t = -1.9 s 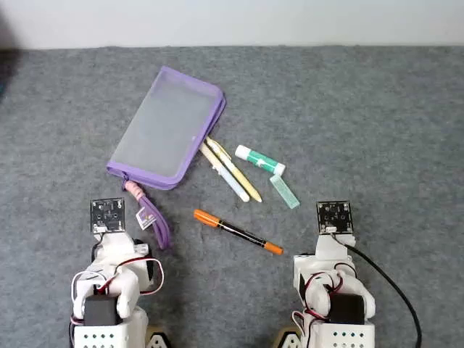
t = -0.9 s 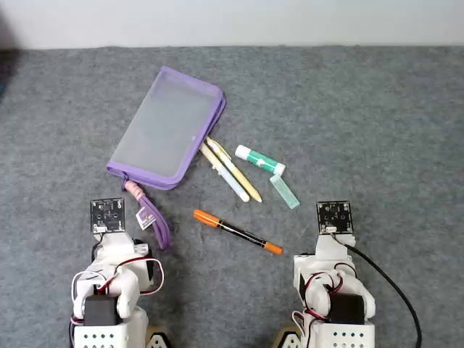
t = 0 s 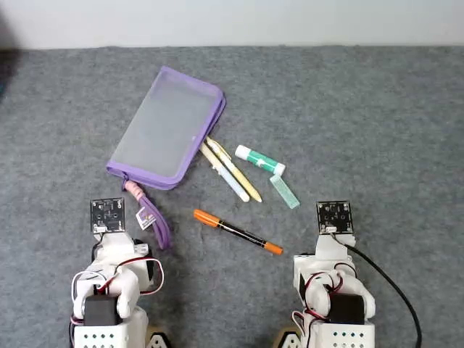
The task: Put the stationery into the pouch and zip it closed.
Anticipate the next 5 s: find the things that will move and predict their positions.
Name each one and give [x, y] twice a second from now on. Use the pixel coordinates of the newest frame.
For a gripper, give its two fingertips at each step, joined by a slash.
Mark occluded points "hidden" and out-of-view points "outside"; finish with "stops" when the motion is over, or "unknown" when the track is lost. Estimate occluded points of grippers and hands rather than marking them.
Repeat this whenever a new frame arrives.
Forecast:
left gripper: [130, 245]/[138, 244] [130, 245]/[138, 244] [130, 245]/[138, 244] [130, 245]/[138, 244] [130, 245]/[138, 244] [129, 243]/[137, 243] [125, 239]/[133, 238] [101, 246]/[109, 244] [74, 261]/[81, 258] [61, 270]/[68, 266] [61, 270]/[68, 266]
right gripper: [313, 257]/[322, 256] [313, 257]/[322, 256] [310, 253]/[318, 252] [284, 221]/[294, 218] [258, 191]/[271, 185] [232, 174]/[249, 165] [208, 170]/[226, 158] [178, 170]/[195, 157] [149, 189]/[164, 175] [135, 201]/[148, 190] [142, 201]/[149, 195]

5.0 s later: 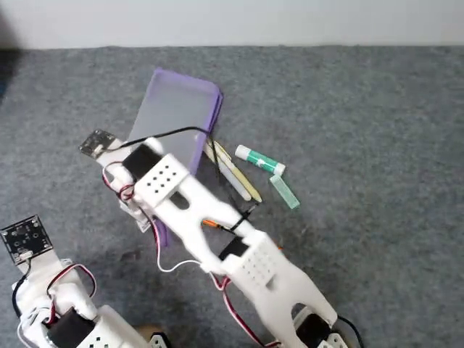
purple mesh zipper pouch: [170, 128] [190, 137] [197, 141] [196, 141] [196, 141] [195, 141] [193, 141] [194, 138] [191, 138] [185, 145] [182, 151]
left gripper: [61, 270]/[68, 266] [70, 267]/[77, 264] [76, 265]/[83, 262] [80, 263]/[87, 261] [81, 262]/[88, 260] [79, 261]/[86, 259] [67, 254]/[75, 251] [49, 216]/[84, 207] [103, 185]/[138, 178] [122, 180]/[170, 175] [121, 171]/[168, 165]
right gripper: [142, 201]/[149, 195] [205, 203]/[213, 198] [234, 212]/[242, 206] [240, 224]/[249, 217] [242, 229]/[252, 222] [241, 223]/[250, 217] [233, 193]/[241, 187] [215, 176]/[223, 170] [200, 159]/[206, 152] [197, 156]/[203, 150] [183, 167]/[189, 160]

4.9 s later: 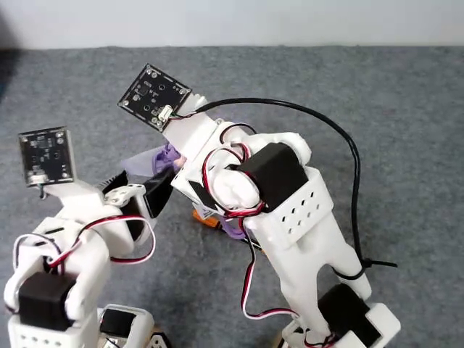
purple mesh zipper pouch: [183, 151] [181, 149] [178, 151] [174, 152] [173, 155] [173, 159] [176, 164] [178, 167] [171, 167] [164, 177] [156, 188]
left gripper: [125, 172]/[172, 167] [108, 168]/[154, 159] [110, 171]/[140, 165] [112, 173]/[126, 171] [113, 174]/[120, 174] [113, 175]/[120, 174] [113, 175]/[127, 174] [116, 175]/[136, 175] [114, 169]/[130, 172] [112, 177]/[122, 181] [105, 188]/[115, 189]
right gripper: [183, 167]/[189, 160] [183, 167]/[189, 160] [178, 172]/[183, 165] [173, 177]/[178, 170] [194, 163]/[198, 156] [235, 154]/[239, 147] [257, 159]/[261, 152] [258, 163]/[262, 155] [257, 163]/[260, 156] [259, 161]/[263, 152] [266, 189]/[280, 171]

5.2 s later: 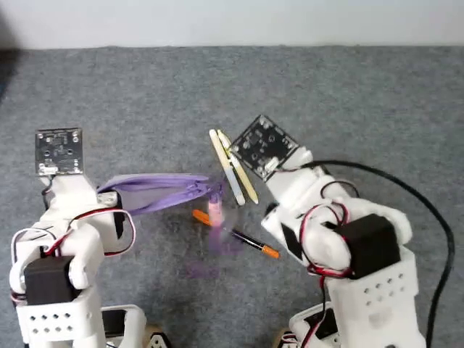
purple mesh zipper pouch: [151, 191] [143, 189] [134, 188] [126, 186] stops
orange and black marker: [236, 233] [236, 233] [236, 233] [236, 233] [238, 231] [240, 229] [249, 225] [263, 208] [210, 183] [141, 156] [118, 157]
left gripper: [101, 190]/[110, 190] [94, 191]/[103, 191] [87, 193]/[95, 192] [80, 194]/[88, 193] stops
right gripper: [270, 208]/[289, 186] [254, 216]/[272, 196] [239, 224]/[255, 205] [223, 233]/[239, 215] [227, 231]/[239, 218] [231, 229]/[239, 221] [244, 223]/[252, 217] [252, 192]/[259, 188] [198, 172]/[209, 165] [130, 154]/[144, 145] [107, 156]/[123, 142]

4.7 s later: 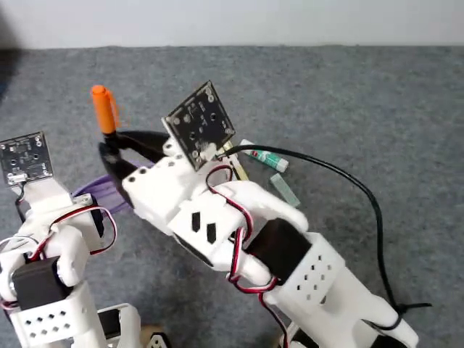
orange and black marker: [113, 145] [122, 165] [131, 186] [114, 194] stops
pale green eraser: [285, 191] [285, 191] [285, 191] [285, 191] [285, 191] [285, 191] [285, 191] [285, 191] [284, 189] [283, 182] [281, 175]
right gripper: [103, 146]/[117, 136] [110, 162]/[127, 146] [117, 178]/[136, 155] [142, 188]/[164, 161] [231, 182]/[256, 164] [307, 165]/[336, 162] [294, 172]/[320, 168] [281, 179]/[304, 174] [273, 182]/[293, 175] [272, 177]/[290, 172] [271, 172]/[286, 168]

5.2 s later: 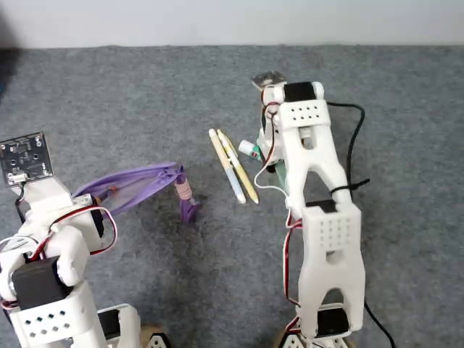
pale green eraser: [281, 173] [245, 167] [209, 161] [181, 169] [161, 178] [137, 176] [118, 180] [125, 192] [120, 197] stops
right gripper: [271, 170]/[285, 167] [234, 169]/[251, 163] [196, 167]/[217, 158] [166, 177]/[188, 165] [146, 184]/[169, 171] [123, 179]/[143, 164] [99, 178]/[120, 158] [134, 163]/[156, 145] [188, 140]/[206, 133] [210, 150]/[227, 143] [223, 162]/[240, 155]

